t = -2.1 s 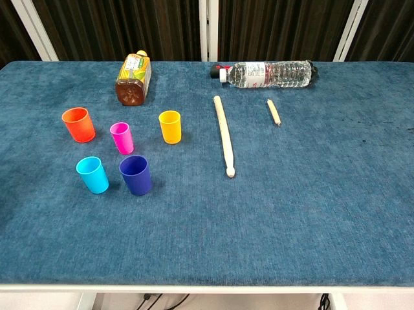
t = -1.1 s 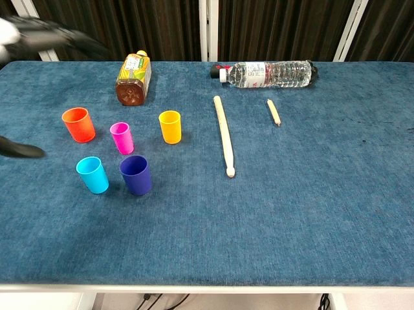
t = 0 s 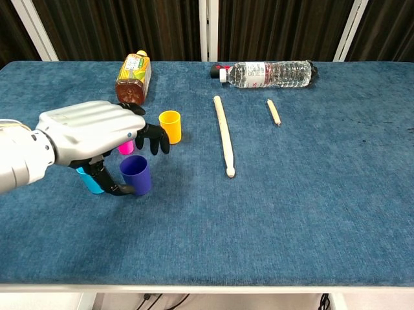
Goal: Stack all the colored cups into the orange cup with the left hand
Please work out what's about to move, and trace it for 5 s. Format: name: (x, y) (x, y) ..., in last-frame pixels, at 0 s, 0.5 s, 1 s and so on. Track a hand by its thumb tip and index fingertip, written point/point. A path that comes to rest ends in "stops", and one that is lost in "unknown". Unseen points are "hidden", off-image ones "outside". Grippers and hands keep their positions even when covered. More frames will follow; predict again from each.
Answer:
dark blue cup: (136, 175) (136, 175) (138, 171) (107, 115) (79, 87) (67, 101) (67, 102) (78, 121) stops
white robot hand with black fingers: (134, 190)/(166, 152) (135, 189)/(158, 163) (138, 184)/(158, 162) (109, 128)/(127, 106) (81, 99)/(98, 78) (70, 110)/(82, 92) (69, 112)/(84, 92) (69, 111)/(89, 81) (98, 98)/(123, 50) (162, 126)/(193, 88) (157, 135)/(180, 106)

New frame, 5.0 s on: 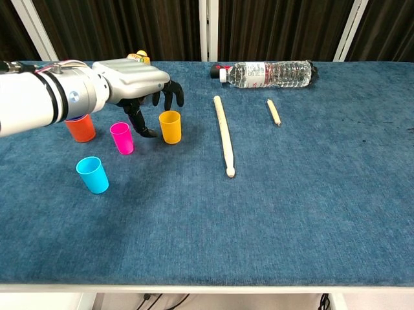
yellow cup: (170, 127) (170, 127) (170, 122) (142, 109) (71, 95) (67, 101) (76, 118) (78, 122) stops
white robot hand with black fingers: (157, 135)/(180, 106) (162, 136)/(179, 115) (164, 130)/(177, 109) (137, 117)/(148, 96) (67, 103)/(78, 83) (63, 108)/(73, 88) (66, 106)/(84, 79) (39, 118)/(65, 87) (48, 174)/(79, 138) (71, 189)/(99, 154) (85, 192)/(105, 168)

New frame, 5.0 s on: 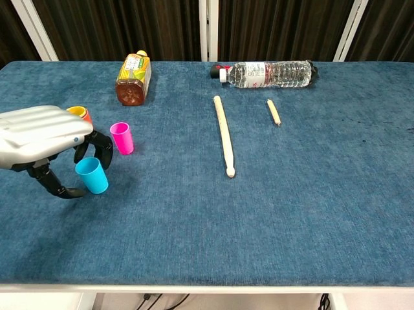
light blue cup: (92, 175) (92, 171) (77, 139) (59, 97) (63, 96) (69, 111) (78, 121) (78, 121) (78, 121) hidden hidden
white robot hand with black fingers: (85, 192)/(105, 168) (92, 183)/(106, 165) (81, 150)/(91, 133) (64, 105)/(70, 91) (68, 104)/(73, 90) (70, 109)/(82, 89) (85, 116)/(107, 86) (108, 140)/(134, 108) (107, 143)/(129, 116) (116, 149)/(131, 127) (121, 149)/(131, 133)

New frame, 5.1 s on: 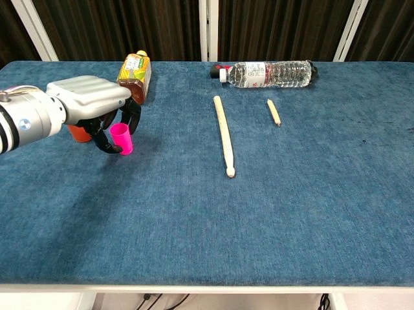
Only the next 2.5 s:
pink cup: (122, 139) (124, 133) (90, 95) (66, 98) stops
white robot hand with black fingers: (122, 149)/(131, 134) (127, 144)/(133, 128) (94, 106)/(99, 88) (71, 109)/(74, 92) (72, 110)/(75, 95) (72, 110)/(75, 96)

